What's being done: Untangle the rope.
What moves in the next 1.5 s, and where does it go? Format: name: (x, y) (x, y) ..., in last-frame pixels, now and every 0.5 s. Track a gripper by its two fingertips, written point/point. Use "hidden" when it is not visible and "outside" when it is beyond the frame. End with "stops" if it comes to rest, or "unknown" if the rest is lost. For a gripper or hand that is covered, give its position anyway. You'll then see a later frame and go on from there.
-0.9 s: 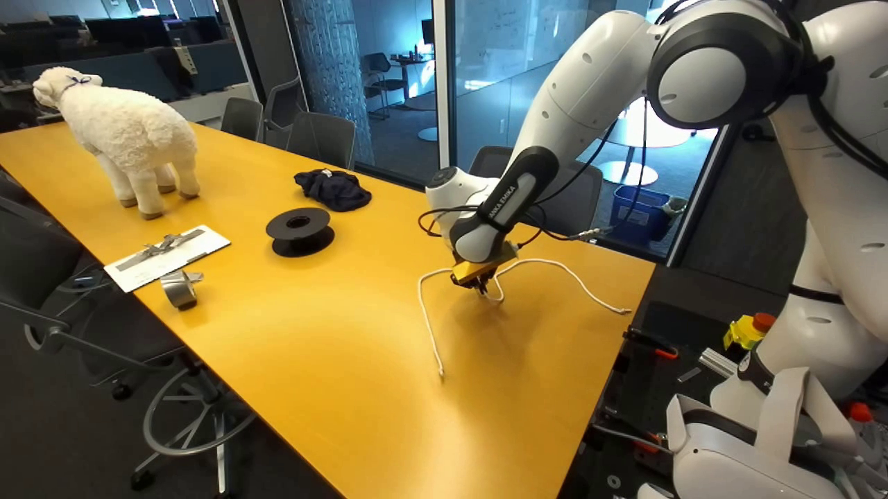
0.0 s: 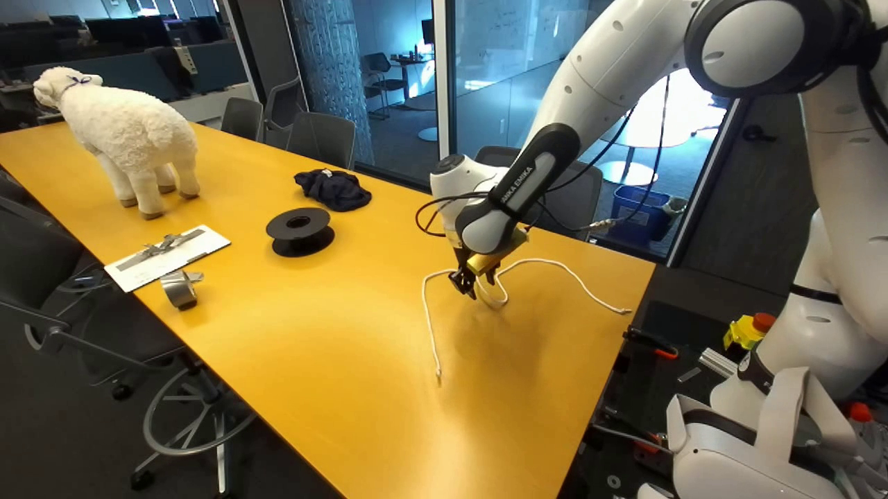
gripper: (491, 283)/(474, 297) (523, 263)/(507, 288) (542, 254)/(526, 278) (587, 231)/(571, 257)

